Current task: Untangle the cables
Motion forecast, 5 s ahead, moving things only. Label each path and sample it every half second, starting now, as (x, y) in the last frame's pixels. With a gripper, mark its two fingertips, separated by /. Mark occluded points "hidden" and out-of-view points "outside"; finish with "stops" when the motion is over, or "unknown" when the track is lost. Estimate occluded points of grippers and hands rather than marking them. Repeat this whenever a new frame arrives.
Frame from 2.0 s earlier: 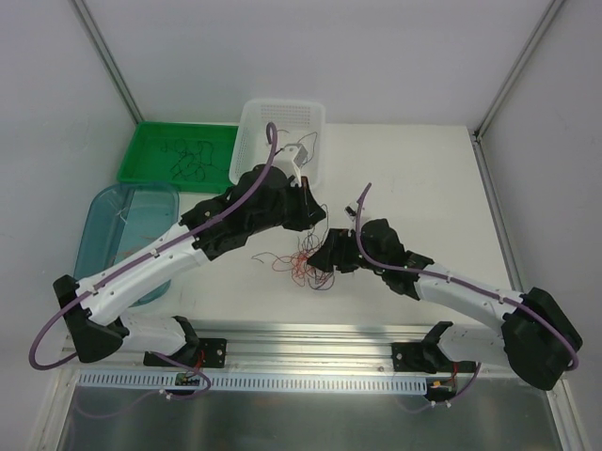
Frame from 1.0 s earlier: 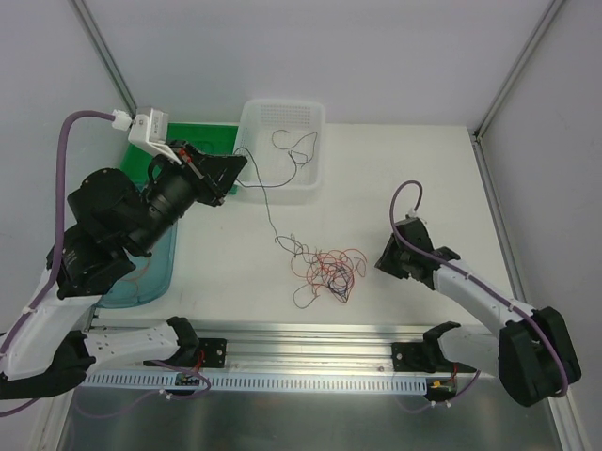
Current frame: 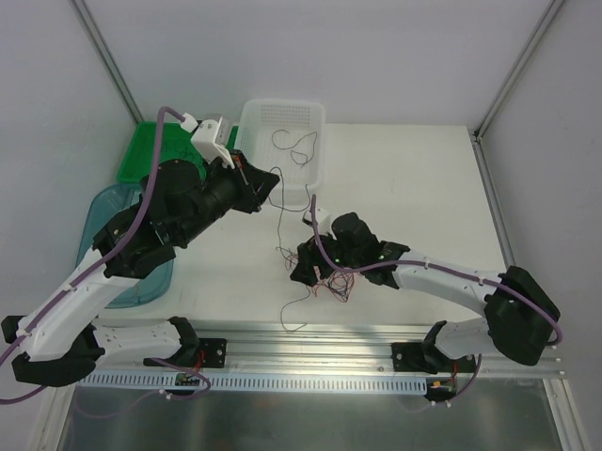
dark purple cable: (291, 240) (285, 239) (245, 215) (229, 180) (270, 130) (287, 145) (290, 160) (287, 164) stops
black cable: (322, 270) (322, 270) (343, 264) (360, 258) (353, 261) (350, 263) (347, 262) (347, 246) (352, 211) (347, 205) (336, 217)
orange cable: (325, 274) (327, 275) (335, 270) (341, 264) stops
robot's left gripper: (277, 175)/(278, 175) (267, 173)/(268, 173) (200, 165)/(202, 165) (216, 162)/(217, 162) (244, 89)/(245, 89) (274, 84)/(275, 84) (264, 149)/(295, 151) (286, 227)/(312, 244) (274, 237)/(299, 257) (282, 229)/(307, 249) (312, 220)/(334, 239)
robot's right gripper: (291, 276)/(304, 263) (298, 272)/(299, 271) (378, 236)/(378, 236) (390, 248)/(390, 248) (372, 261)/(372, 261) (368, 268)/(368, 268) (366, 266)/(366, 266) (360, 238)/(360, 238) (374, 144)/(374, 144) (342, 165)/(342, 165) (328, 189)/(329, 189)

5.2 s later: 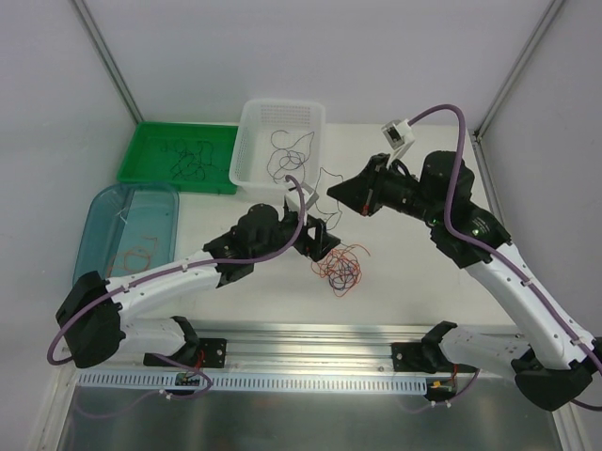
black cable: (333, 221) (328, 218) (309, 210) (296, 198) (289, 195) (279, 189) (260, 185) (257, 187) (220, 182) (214, 191) (226, 211)
orange cable: (339, 266) (338, 266) (335, 265) (324, 261) (317, 258) (315, 253) (355, 243) (390, 238) (366, 252) (346, 262) (340, 268)
dark purple cable: (342, 273) (342, 273) (341, 273) (332, 268) (324, 264) (324, 259) (371, 246) (404, 232) (417, 238) (391, 251) (373, 266)
robot's left gripper: (321, 221)/(340, 239) (334, 220)/(335, 220) (318, 214)/(319, 215) (298, 195)/(299, 195) (293, 196)/(295, 196) (282, 189)/(283, 189) (205, 161)/(206, 160) (166, 161)/(168, 161) (127, 151)/(128, 150) (168, 166)/(169, 166) (208, 198)/(209, 198)
robot's right gripper: (329, 190)/(329, 190) (332, 200)/(332, 200) (342, 219)/(366, 212) (342, 263)/(363, 259) (321, 260)/(340, 258) (329, 253)/(329, 253) (393, 242)/(393, 242) (430, 222)/(430, 222) (437, 230)/(437, 230) (394, 243)/(407, 249) (345, 244)/(363, 238)

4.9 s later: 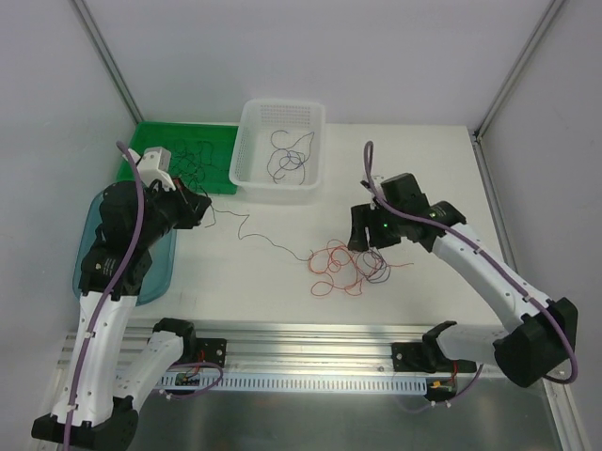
black cable: (226, 211) (226, 211) (229, 221) (228, 234) (230, 232) (154, 222) (142, 203) (166, 205) (175, 131) (181, 114) (189, 151)
orange cable: (340, 268) (340, 269) (338, 259) (325, 250) (358, 238) (390, 238) (393, 240) (387, 241) stops
robot's left gripper: (209, 197)/(210, 197) (208, 199)/(210, 199) (213, 213)/(214, 213) (232, 238)/(233, 239) (233, 254)/(234, 255) (137, 214)/(138, 214) (122, 197)/(124, 197) (154, 165)/(156, 165) (165, 104)/(167, 104) (158, 77)/(159, 77) (167, 118)/(178, 115)
robot's right gripper: (350, 246)/(370, 242) (334, 251)/(344, 247) (336, 231)/(336, 231) (313, 226)/(313, 226) (379, 211)/(379, 211) (447, 233)/(447, 233) (407, 235)/(408, 235) (362, 258)/(381, 263) (346, 271)/(375, 268) (352, 270)/(381, 267) (357, 270)/(387, 266)

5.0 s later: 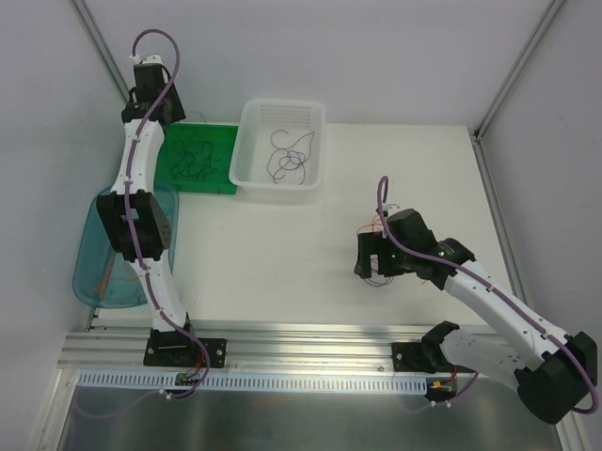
black cable: (188, 150) (198, 159) stops
orange cable: (386, 241) (386, 241) (382, 242) (377, 244) (373, 248) (373, 249) (373, 249) (386, 246) (399, 244) (401, 257) (401, 257)
dark purple cable: (379, 266) (379, 266) (369, 265) (351, 263) (346, 263) (345, 263) (344, 263) (325, 259) (267, 244) (213, 215) (254, 231)
robot's left gripper: (167, 115)/(178, 112) (166, 148)/(194, 136) (235, 213)/(264, 210) (241, 254)/(267, 251) (264, 254)/(292, 253) (312, 255)/(336, 256) (324, 264)/(327, 264) (275, 250)/(276, 250) (219, 231)/(220, 231) (197, 191)/(199, 190) (242, 206)/(243, 206)
robot's right gripper: (356, 270)/(386, 266) (369, 268)/(401, 265) (378, 266)/(407, 269) (321, 281)/(345, 277) (347, 249)/(372, 248) (368, 246)/(392, 250) (359, 247)/(380, 251) (394, 254)/(394, 254) (417, 253)/(417, 253) (397, 251)/(411, 257) (353, 235)/(376, 232)

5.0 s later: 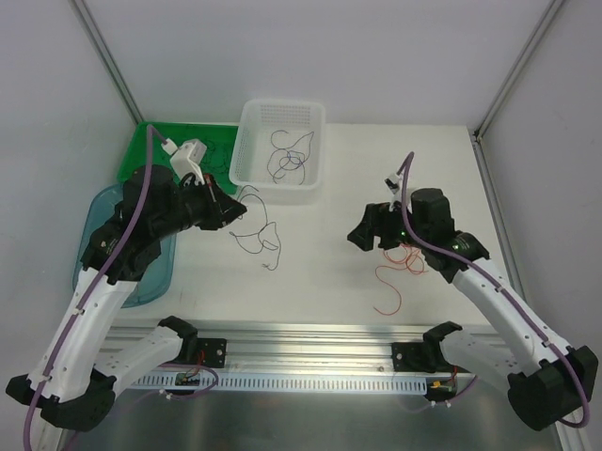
dark purple cable: (258, 232) (280, 229) (283, 228) (279, 228) (270, 226) (279, 227) (300, 191) (301, 199) (300, 208) (297, 225) (309, 239)
robot's left gripper: (245, 206)/(246, 206) (269, 214)/(270, 214) (264, 207)/(265, 207) (259, 204)/(260, 204) (267, 205)/(268, 205) (269, 203)/(270, 203) (188, 176)/(189, 175) (170, 186)/(172, 186) (259, 190)/(260, 190) (302, 218)/(304, 218) (303, 220)/(310, 222)
robot's right gripper: (348, 236)/(370, 231) (299, 260)/(312, 249) (300, 268)/(302, 266) (298, 267)/(305, 260) (293, 260)/(301, 253) (290, 246)/(290, 246) (377, 229)/(377, 229) (410, 220)/(410, 220) (330, 204)/(330, 204) (303, 227)/(303, 227) (303, 232)/(303, 232)

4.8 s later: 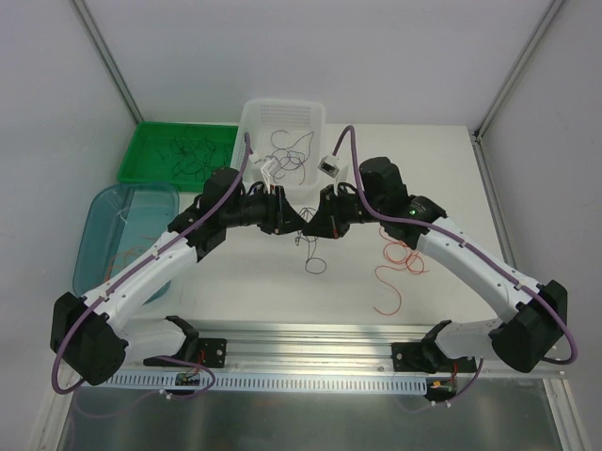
dark purple cable: (309, 237) (308, 245) (306, 260) (304, 273) (304, 277) (304, 278) (299, 221) (290, 120) (288, 137) (289, 157) (287, 158)
robot's left gripper: (302, 221)/(308, 223) (300, 226)/(313, 227) (313, 222)/(314, 222) (312, 221)/(313, 221) (286, 266)/(315, 267) (292, 273)/(313, 278) (301, 259)/(302, 259) (280, 120)/(281, 120) (257, 139)/(288, 136) (262, 210)/(295, 215) (241, 263)/(271, 263)
robot's right gripper: (303, 231)/(303, 231) (301, 239)/(302, 238) (300, 246)/(302, 244) (313, 251)/(318, 246) (338, 265)/(365, 251) (354, 265)/(383, 253) (359, 262)/(389, 251) (373, 259)/(405, 250) (385, 260)/(420, 258) (376, 279)/(400, 282) (369, 286)/(373, 286)

